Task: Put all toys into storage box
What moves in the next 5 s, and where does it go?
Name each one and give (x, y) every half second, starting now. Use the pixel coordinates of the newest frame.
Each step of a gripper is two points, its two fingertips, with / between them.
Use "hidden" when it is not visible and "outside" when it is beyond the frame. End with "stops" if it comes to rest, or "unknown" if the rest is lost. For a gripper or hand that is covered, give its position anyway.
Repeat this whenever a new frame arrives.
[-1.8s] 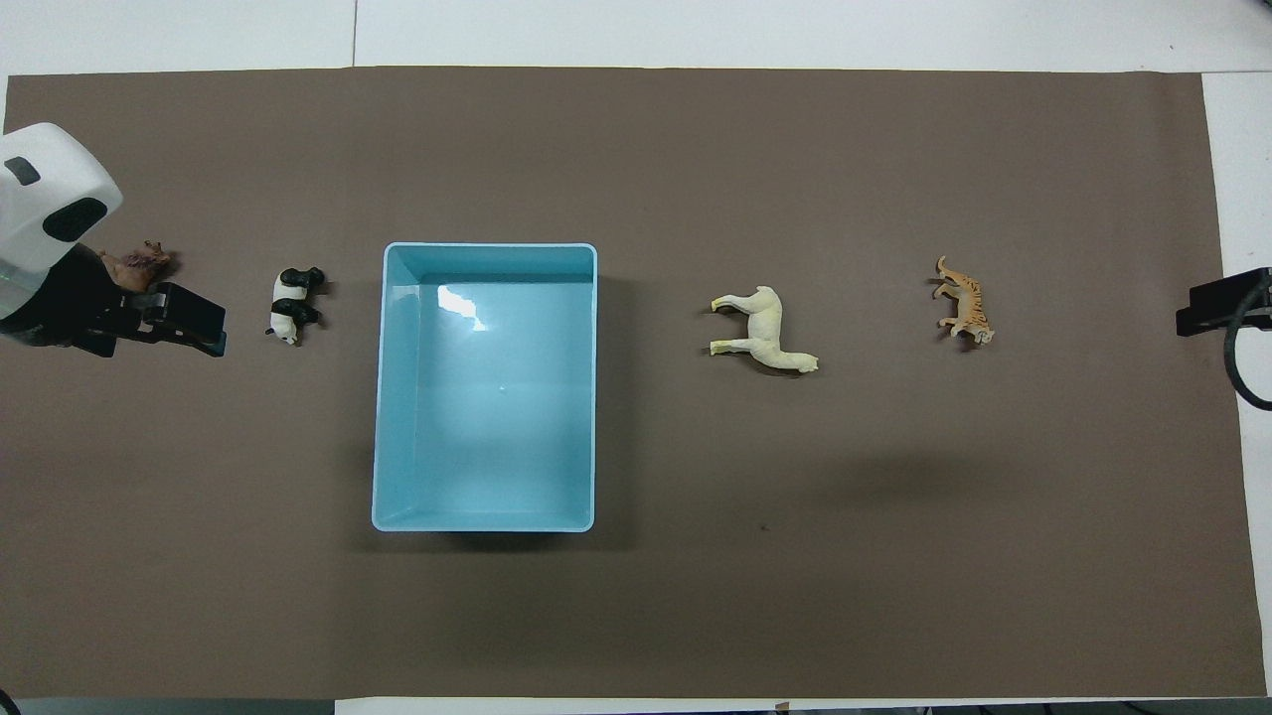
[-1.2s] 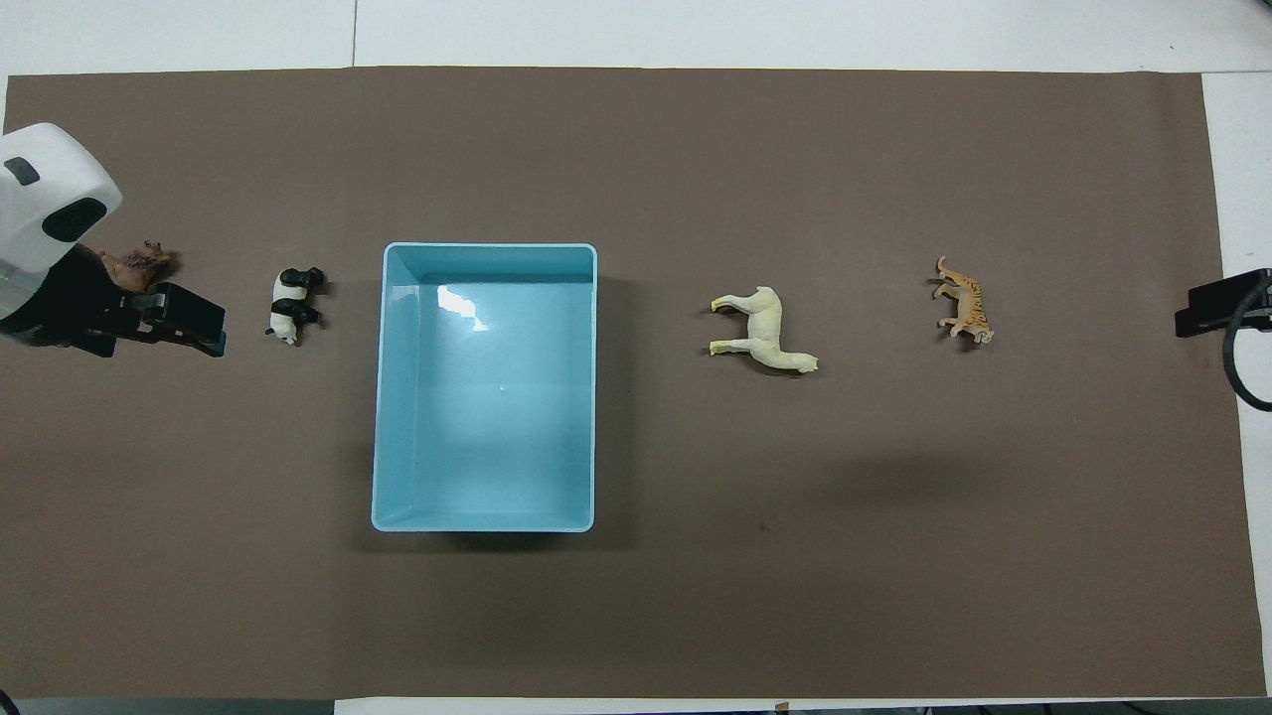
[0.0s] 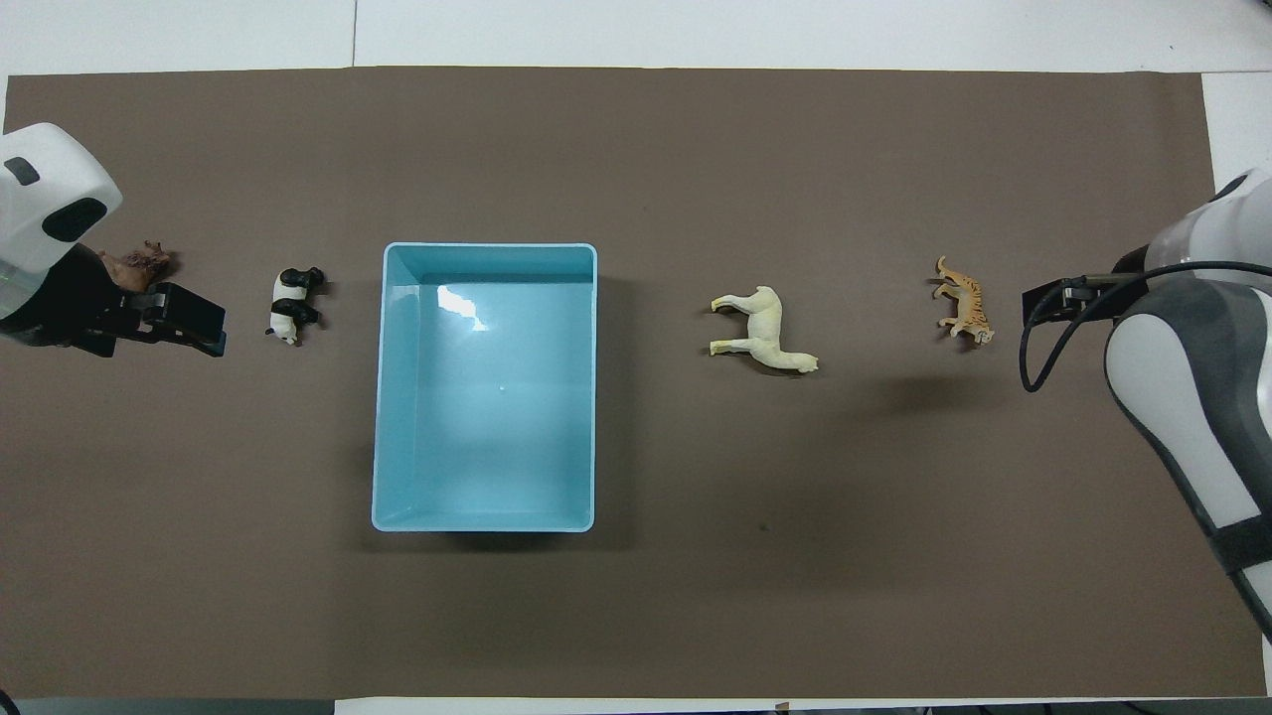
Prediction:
black and white toy panda: (294, 304) (294, 304) (294, 304) (294, 304) (294, 304) (294, 304) (294, 304) (275, 303) (328, 307) (420, 349) (453, 383)
orange toy tiger: (964, 304) (964, 304) (964, 304) (964, 304) (964, 304) (961, 305) (960, 294) (991, 260) (1038, 245) (1032, 247) (832, 294)
robot's left gripper: (212, 343)/(108, 344) (212, 343)/(108, 344) (212, 343)/(108, 344) (212, 343)/(108, 344) (209, 301)/(111, 308) (262, 290)/(185, 299) (318, 303)/(249, 306) (312, 302)/(274, 306) (295, 284)/(290, 286) (462, 348)/(427, 363) (419, 318)/(343, 352)
robot's right gripper: (1112, 316)/(1028, 315) (1054, 291)/(978, 297) (1014, 292)/(943, 300) (1010, 294)/(941, 306) (998, 303)/(934, 314) (971, 306)/(948, 310) (967, 296)/(944, 300) (1012, 245)/(985, 250) (1063, 246)/(1032, 251) (1075, 249)/(1043, 254) (863, 289)/(830, 289)

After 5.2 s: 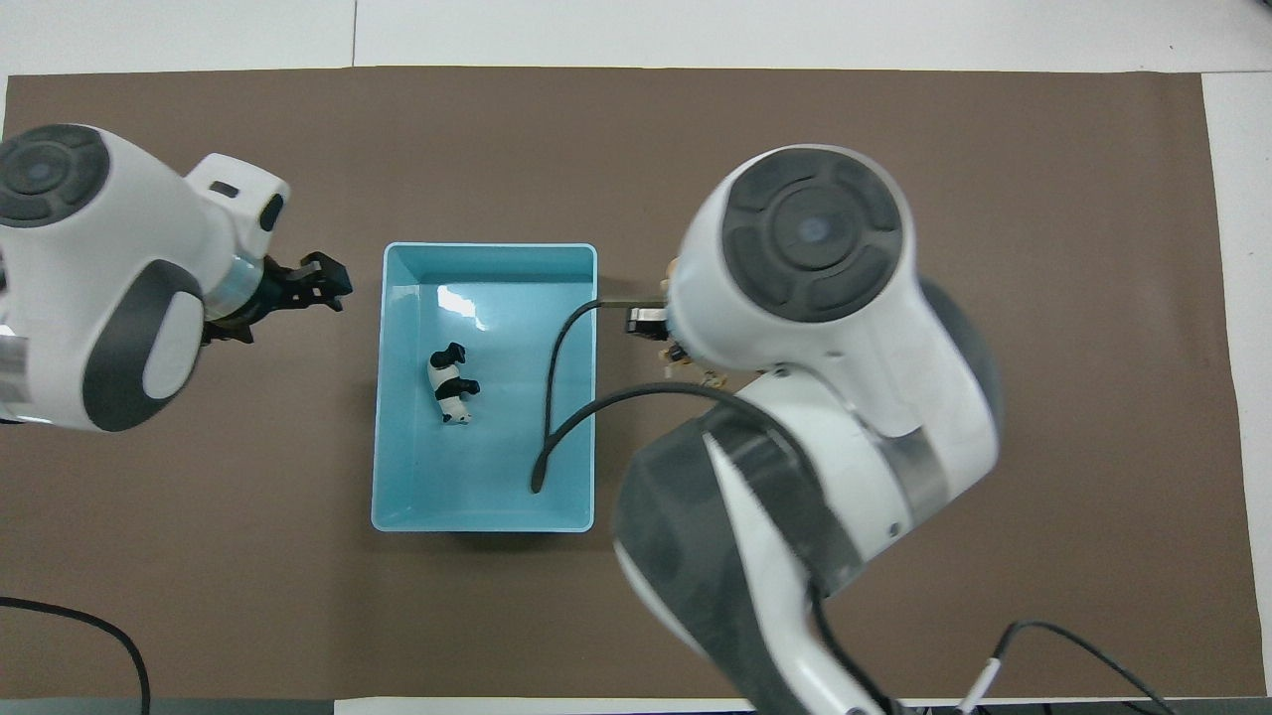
orange toy tiger: (688, 332) hidden hidden hidden (511, 405) stops
brown toy lion: hidden (131, 286) (131, 286) (131, 286) (131, 286) (131, 286) (132, 285) (114, 294) (145, 270) (284, 270) hidden
cream toy llama: hidden (763, 330) (763, 330) (763, 330) hidden (763, 330) (763, 330) (762, 331) (760, 326) (768, 291) (762, 269)
robot's left gripper: (331, 301)/(250, 331) (123, 295)/(36, 299) (129, 308)/(47, 298) (140, 296)/(62, 287) (153, 308)/(78, 299) (158, 315)/(85, 307) (158, 316)/(88, 308) (127, 313)/(117, 313) (165, 258)/(155, 261) (419, 323)/(410, 328) (509, 358)/(487, 379)
robot's right gripper: (729, 332)/(695, 330) (533, 394)/(503, 391) (505, 398)/(463, 394) (608, 332)/(526, 314) (772, 264)/(689, 257) (809, 316)/(737, 309) (819, 332)/(748, 326) (805, 340)/(740, 336) (778, 336)/(746, 335) (790, 290)/(754, 288) (806, 267)/(765, 264)

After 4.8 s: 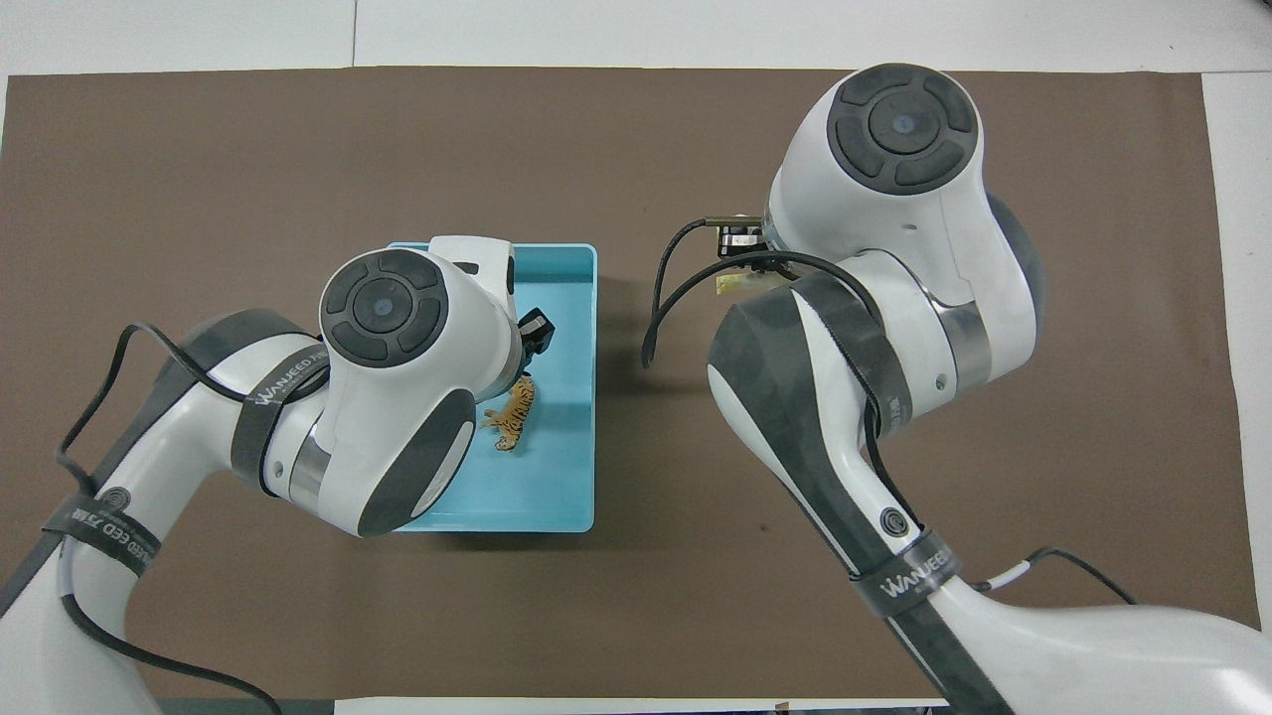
cream toy llama: (779, 264) (732, 278) (615, 312) hidden hidden (483, 348) stops
robot's left gripper: (514, 365)/(506, 371) (499, 336)/(447, 386) (241, 337)/(142, 371) (160, 358)/(52, 361) (177, 366)/(71, 368) (193, 366)/(92, 366) (195, 369)/(94, 366) (182, 359)/(78, 357) stops
robot's right gripper: (805, 267)/(764, 264) (799, 270)/(759, 268) (640, 320)/(598, 315) (501, 363)/(465, 358) (516, 359)/(448, 346) (656, 259)/(568, 235) (1005, 175)/(913, 188) (1202, 196)/(1102, 198) outside/(1192, 304) outside/(1177, 297) outside/(1182, 299)

